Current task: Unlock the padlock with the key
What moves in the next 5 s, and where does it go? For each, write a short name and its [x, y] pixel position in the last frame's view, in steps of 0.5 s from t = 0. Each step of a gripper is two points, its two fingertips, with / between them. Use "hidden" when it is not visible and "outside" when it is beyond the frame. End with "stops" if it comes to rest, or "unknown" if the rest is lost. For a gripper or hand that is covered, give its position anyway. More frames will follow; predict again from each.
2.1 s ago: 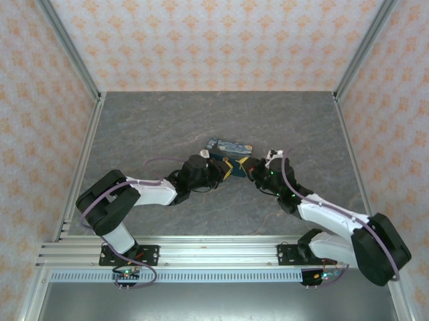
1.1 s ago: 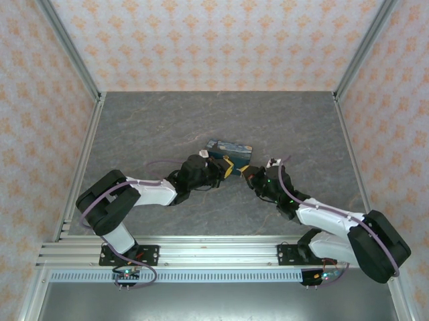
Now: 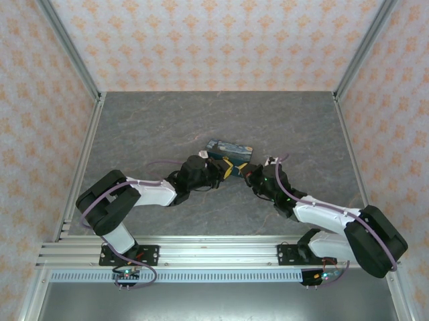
Starry Night tin box: [229, 157] [228, 157] [227, 156] [226, 156] [225, 155] [226, 155] [227, 156] [225, 154] [221, 153] [221, 152] [218, 151]
small blue padlock: [229, 167] [228, 167] [227, 167] [227, 165] [227, 165] [227, 165] [228, 165] [226, 165] [224, 164] stops
small silver key: [236, 169] [235, 169] [235, 169] [233, 167] [233, 166] [234, 166] [235, 167] [233, 166] [231, 164] [230, 162] [227, 160]
left gripper: [233, 165]/[231, 168] [232, 165]/[230, 168] [232, 165]/[230, 168] [231, 163]/[229, 167] [231, 162]/[229, 166] [231, 163]/[230, 166] [232, 163]/[231, 167] [231, 163]/[229, 167] [229, 162]/[227, 165] [228, 161]/[227, 165] [226, 160]/[225, 163]
right gripper: [238, 167]/[239, 170] [237, 168]/[238, 170] [237, 168]/[237, 171] [235, 166]/[237, 169] [235, 165]/[237, 168] [236, 165]/[237, 168] [236, 166]/[237, 169] [234, 165]/[235, 168] [232, 164]/[233, 167] [231, 162]/[233, 165] [228, 160]/[230, 163]

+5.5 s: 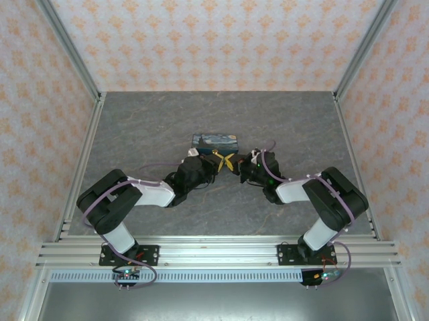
Starry Night tin box: [215, 150] [218, 151] [221, 152] [223, 152] [225, 152] [225, 152] [225, 152] [224, 152] [230, 158] [229, 156] [222, 145]
small blue padlock: [219, 160] [220, 163] [220, 165] [221, 167] [222, 167] [223, 167] [222, 167] [222, 167] [224, 175] [226, 177] [229, 165]
small silver key: [225, 159] [225, 163] [226, 167] [227, 172] [227, 171] hidden hidden hidden [228, 179] [227, 184] [230, 172]
left gripper: [223, 158]/[223, 161] [223, 161]/[222, 164] [223, 164]/[222, 167] [223, 167]/[222, 171] [225, 167]/[224, 170] [225, 167]/[224, 170] [225, 167]/[223, 170] [225, 166]/[223, 169] [227, 175]/[226, 178] [225, 171]/[217, 185] [216, 159]/[204, 177]
right gripper: [225, 158]/[227, 161] [226, 162]/[227, 165] [226, 167]/[227, 170] [227, 171]/[228, 174] [226, 170]/[227, 173] [225, 170]/[227, 173] [224, 169]/[225, 172] [224, 169]/[223, 174] [229, 174]/[227, 182] [231, 166]/[227, 175] [233, 148]/[231, 156]

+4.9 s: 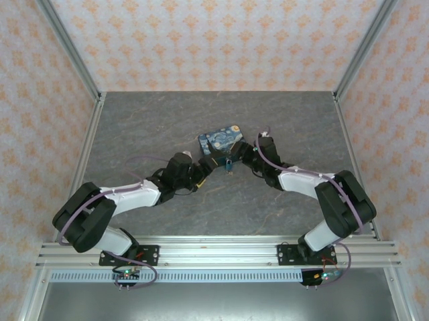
small silver key: [230, 173] [231, 171] [231, 172] [229, 172] [228, 172] [229, 171] [227, 172] [223, 173] stops
left gripper: [216, 161]/[206, 179] [215, 152]/[199, 172] [214, 159]/[201, 175] [215, 158]/[202, 175] [215, 158]/[202, 176] [216, 158]/[202, 176] [217, 163]/[207, 176] [218, 168]/[214, 175] [220, 170]/[219, 173] stops
right gripper: [233, 145]/[231, 154] [233, 158]/[231, 166] [225, 159]/[224, 167] [229, 160]/[227, 167] [231, 161]/[229, 167] [232, 160]/[230, 165] [229, 162]/[227, 167] [226, 165]/[224, 169] stops

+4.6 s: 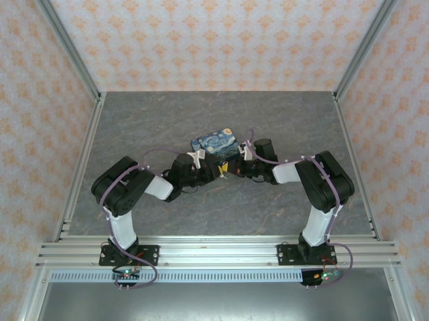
Starry Night tin box: [216, 148] [216, 148] [215, 148] [215, 147] [216, 147] [215, 148] [214, 149] [214, 148] [212, 150] [210, 152] [210, 157]

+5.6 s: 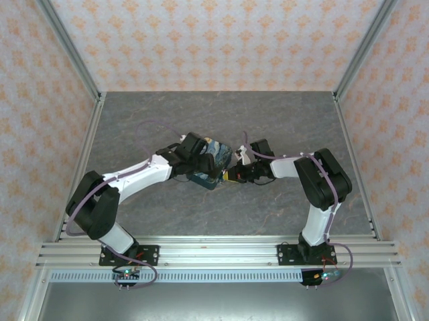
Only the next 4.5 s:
Starry Night tin box: [210, 162] [210, 163] [211, 162] [214, 159] [216, 157] [219, 155] [224, 153] stops
small blue padlock: [225, 175] [226, 174] [227, 173] [229, 170] [231, 168] [235, 164] [239, 162] stops
small silver key: [222, 181] [223, 180] [225, 179] [226, 176] [228, 174] [233, 170] [236, 168] [239, 163] stops
left gripper: [214, 173]/[210, 176] [217, 174]/[212, 176] [222, 172]/[217, 174] [223, 169]/[219, 172] [224, 168]/[220, 171] [227, 166]/[224, 169] [232, 164]/[228, 167] stops
right gripper: [225, 174]/[224, 178] [226, 173]/[225, 177] [228, 171]/[227, 175] [230, 168]/[228, 172] [231, 166]/[230, 170] [235, 161]/[234, 166] [241, 159]/[239, 163] [244, 154]/[243, 158] [246, 153]/[245, 157] [249, 159]/[247, 163]

